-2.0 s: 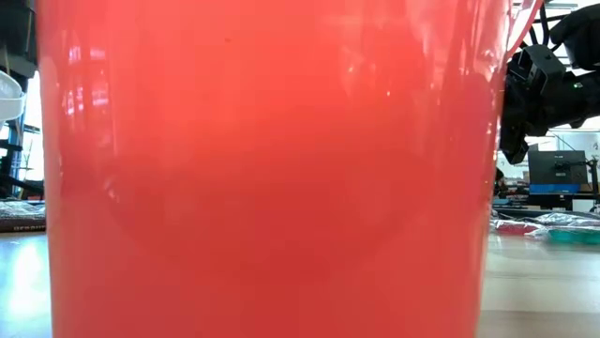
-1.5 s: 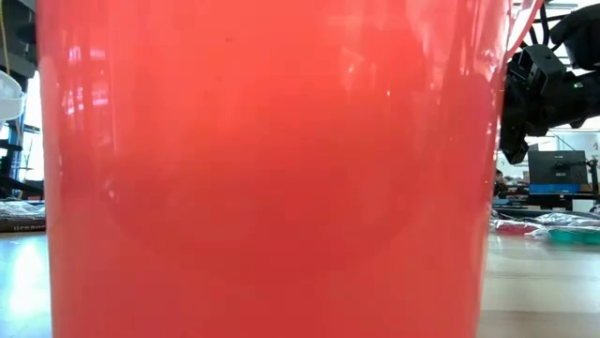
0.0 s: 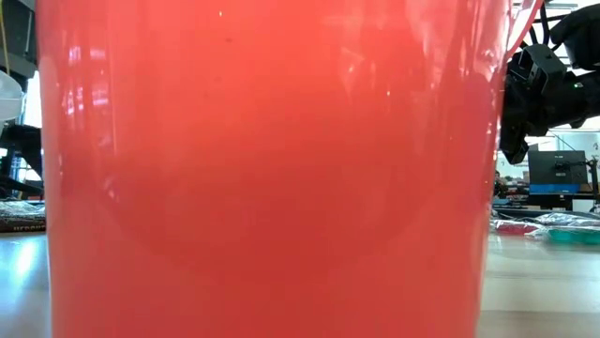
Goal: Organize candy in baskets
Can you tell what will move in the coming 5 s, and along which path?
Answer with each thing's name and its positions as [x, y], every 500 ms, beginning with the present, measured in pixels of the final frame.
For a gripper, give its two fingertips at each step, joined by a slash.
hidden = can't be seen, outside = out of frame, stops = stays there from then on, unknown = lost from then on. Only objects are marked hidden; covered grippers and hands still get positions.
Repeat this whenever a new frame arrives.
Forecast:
left gripper: [49, 186]/[56, 186] outside outside outside outside outside outside outside outside [37, 205]/[51, 205] outside

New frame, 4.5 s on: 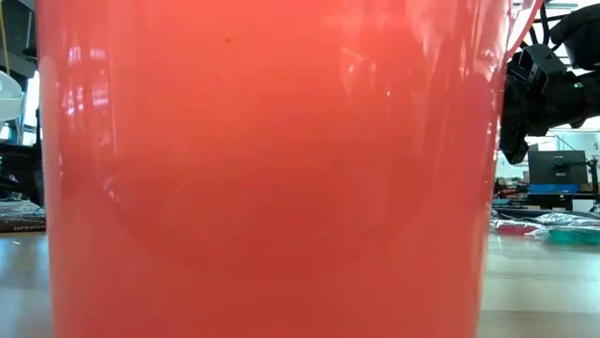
left gripper: [37, 205]/[51, 205] outside outside outside outside outside outside outside [42, 183]/[56, 183] [39, 197]/[54, 197] [43, 194]/[55, 194]

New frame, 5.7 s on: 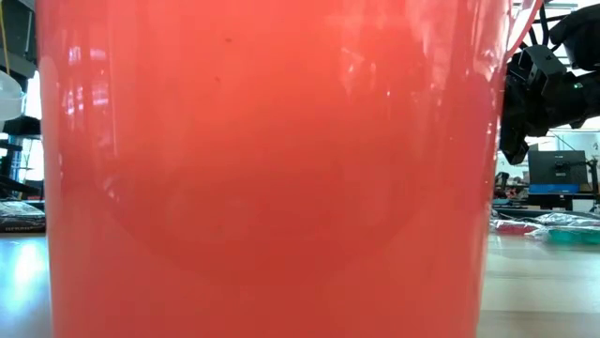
left gripper: outside outside outside outside [22, 92]/[37, 77] [22, 92]/[34, 80] [21, 92]/[29, 84] outside [9, 86]/[28, 80] [9, 103]/[36, 108] [26, 150]/[46, 147]

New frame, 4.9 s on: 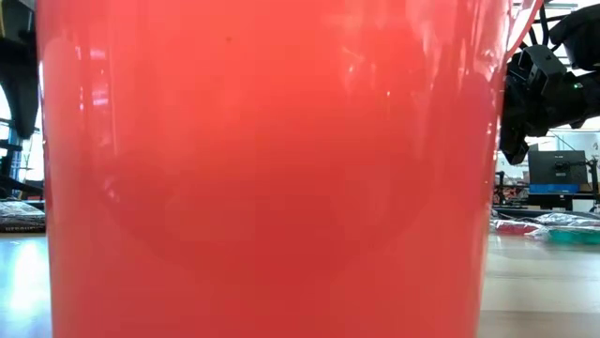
left gripper: [24, 140]/[45, 136] [32, 193]/[49, 190] [32, 214]/[48, 213] [24, 199]/[42, 202] outside outside outside outside outside outside outside

